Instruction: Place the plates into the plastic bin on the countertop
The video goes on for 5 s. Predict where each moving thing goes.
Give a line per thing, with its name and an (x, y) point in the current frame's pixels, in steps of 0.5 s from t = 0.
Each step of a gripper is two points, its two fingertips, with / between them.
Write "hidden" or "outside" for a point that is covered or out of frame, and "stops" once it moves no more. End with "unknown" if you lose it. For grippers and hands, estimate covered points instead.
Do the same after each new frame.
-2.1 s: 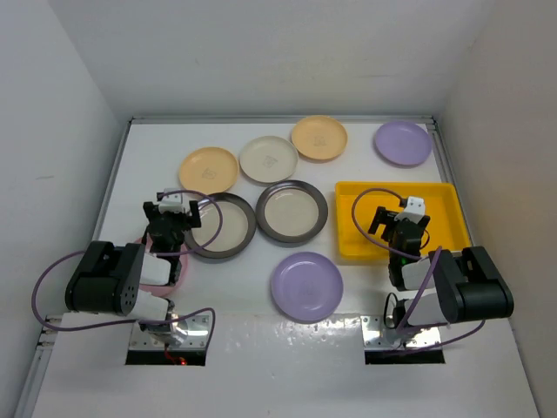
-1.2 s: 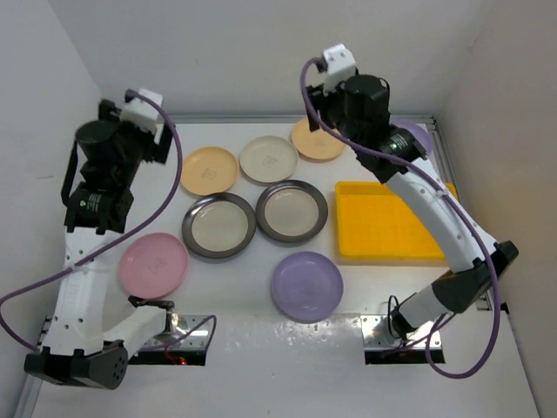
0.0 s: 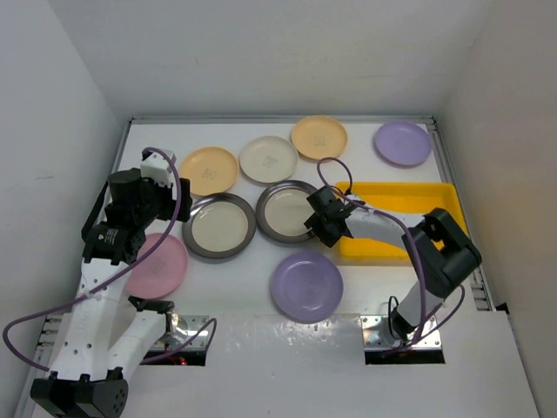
dark-rimmed metal plate: (292, 212) (284, 202) (327, 195) (414, 198) (404, 213) stops
dark-rimmed metal plate: (218, 226) (212, 226) (212, 226) (212, 226) (212, 226) (214, 226) (231, 221) (248, 198) (265, 207) (345, 190) (409, 202)
robot's left gripper: (161, 192)/(191, 199) (161, 190)/(191, 197) (166, 186)/(195, 196) (181, 194)/(206, 202) (176, 202)/(200, 206) (185, 214)/(195, 216) (209, 203)/(209, 203) (238, 173)/(238, 173) (243, 175)/(243, 175) (193, 136)/(218, 153) (162, 156)/(191, 166)
robot's right gripper: (310, 228)/(322, 238) (302, 221)/(303, 222) (332, 188)/(333, 189) (425, 220)/(426, 221) (412, 225)/(420, 241) (419, 204)/(441, 228) (335, 204)/(354, 204) (273, 194)/(296, 183) (273, 201)/(274, 200) (369, 195)/(370, 196) (421, 228)/(421, 230)

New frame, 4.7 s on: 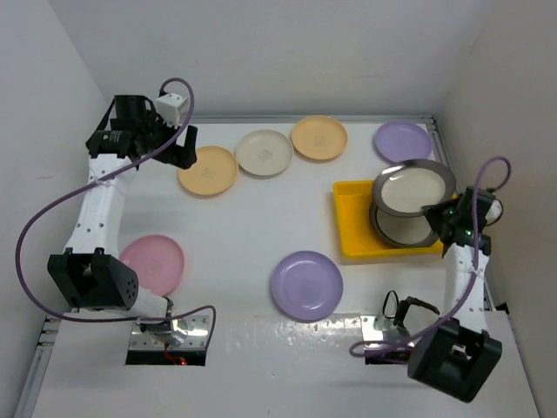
dark-rimmed metal plate: (414, 188) (407, 211) stops
purple plate: (306, 286) (306, 286) (306, 286) (306, 286) (306, 286) (306, 286) (306, 286) (306, 286) (300, 280) (341, 248) (395, 212)
robot's left gripper: (169, 147)/(197, 158) (159, 155)/(187, 165) (164, 156)/(191, 166) (166, 162)/(193, 172) (166, 172)/(193, 181) (165, 172)/(191, 182) (165, 173)/(191, 182) (161, 175)/(188, 185) (160, 177)/(188, 188) stops
robot's right gripper: (423, 207)/(423, 209) (415, 218)/(421, 240) (404, 227)/(431, 245) (343, 231)/(363, 230) (336, 216)/(338, 216) (336, 217)/(338, 217) (322, 219)/(351, 214) (336, 279)/(355, 282) (337, 283)/(338, 283) (372, 208)/(372, 208) (419, 232)/(420, 232)

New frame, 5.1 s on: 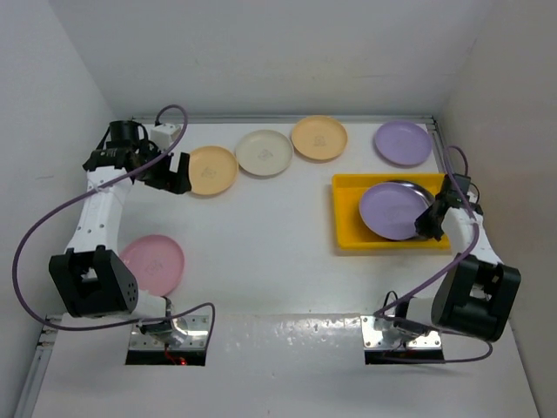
orange plate: (209, 171) (209, 171) (209, 171) (226, 150) (243, 152) (260, 160) (388, 189) (406, 208) stops
pink plate: (150, 267) (150, 267) (150, 267) (150, 267) (150, 267) (150, 267) (150, 267) (150, 267) (156, 270) (189, 211) (235, 187)
robot's left gripper: (165, 179)/(190, 187) (171, 172)/(196, 175) (181, 175)/(191, 174) (188, 156)/(188, 156) (219, 137)/(219, 137) (212, 136)/(232, 144) (145, 173)/(173, 175) (115, 228)/(145, 227) (124, 261)/(143, 260) (155, 223)/(155, 223) (210, 175)/(210, 175)
robot's right gripper: (420, 231)/(421, 232) (423, 215)/(445, 234) (386, 148)/(414, 153) (281, 137)/(307, 135) (269, 141)/(285, 141) (290, 160)/(290, 160) (425, 210)/(425, 211) (424, 221)/(432, 230) (423, 205)/(445, 221) (335, 186)/(361, 187) (259, 181)/(277, 177)

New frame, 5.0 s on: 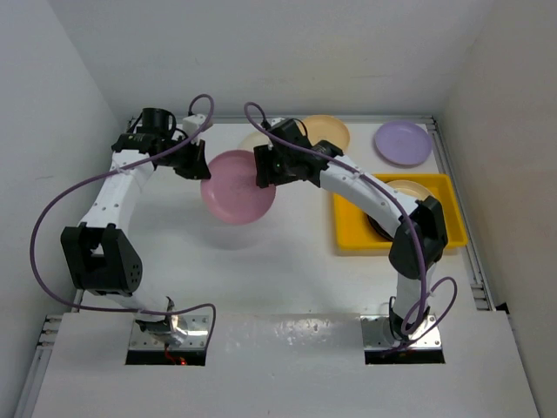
pink plate: (238, 186) (262, 182) (408, 195) (408, 208) stops
purple plate: (403, 144) (403, 144) (403, 144) (403, 144) (403, 144) (403, 144) (405, 144) (399, 135) (407, 144) (409, 196) (409, 209)
robot's left gripper: (211, 175)/(211, 175) (202, 169)/(224, 180) (176, 167)/(202, 174) (179, 167)/(203, 175) (176, 167)/(201, 175) (173, 164)/(199, 172) (186, 152)/(209, 161) (183, 155)/(206, 162) (185, 156)/(209, 163) (188, 153)/(211, 159) (190, 153)/(213, 160)
robot's right gripper: (259, 181)/(276, 178) (295, 184)/(296, 184) (428, 219)/(429, 220) (417, 223)/(434, 245) (435, 165)/(452, 176) (418, 158)/(434, 171) (420, 161)/(428, 173) (416, 154)/(417, 155) (430, 144)/(430, 144) (430, 224)/(430, 225) (430, 203)/(453, 221)

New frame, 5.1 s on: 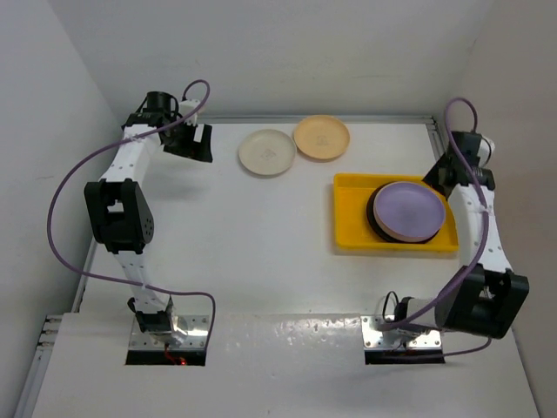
orange plate: (322, 138) (322, 138) (352, 144) (388, 152) (418, 163) (413, 188) (410, 208) stops
cream plate: (267, 152) (267, 152) (267, 152) (267, 152) (267, 152) (268, 152) (269, 157) (275, 172) (285, 171) (325, 184) (408, 200)
robot's left gripper: (190, 153)/(213, 160) (188, 155)/(211, 161) (189, 157)/(213, 163) (192, 152)/(215, 157) (223, 150)/(244, 155) (233, 155)/(254, 159) (248, 156)/(255, 158) (252, 148)/(252, 148) (267, 147)/(267, 147) (257, 143)/(274, 158) (246, 145)/(265, 158)
robot's right gripper: (432, 182)/(444, 190) (341, 128)/(356, 142) (337, 149)/(340, 154) (363, 144)/(363, 144) (438, 198)/(438, 199) (425, 216)/(441, 233) (434, 198)/(461, 215) (340, 158)/(366, 161) (314, 162)/(320, 163) (367, 175)/(368, 175) (443, 227)/(443, 227)

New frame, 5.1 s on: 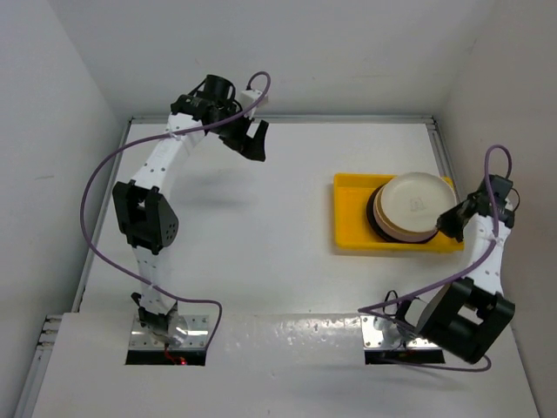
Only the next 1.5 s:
robot's left gripper: (246, 145)/(265, 158) (243, 146)/(262, 159) (213, 165)/(236, 182) (166, 214)/(194, 231)
robot's right gripper: (439, 226)/(440, 227) (429, 220)/(451, 244) (446, 212)/(469, 243) (398, 257)/(416, 287)

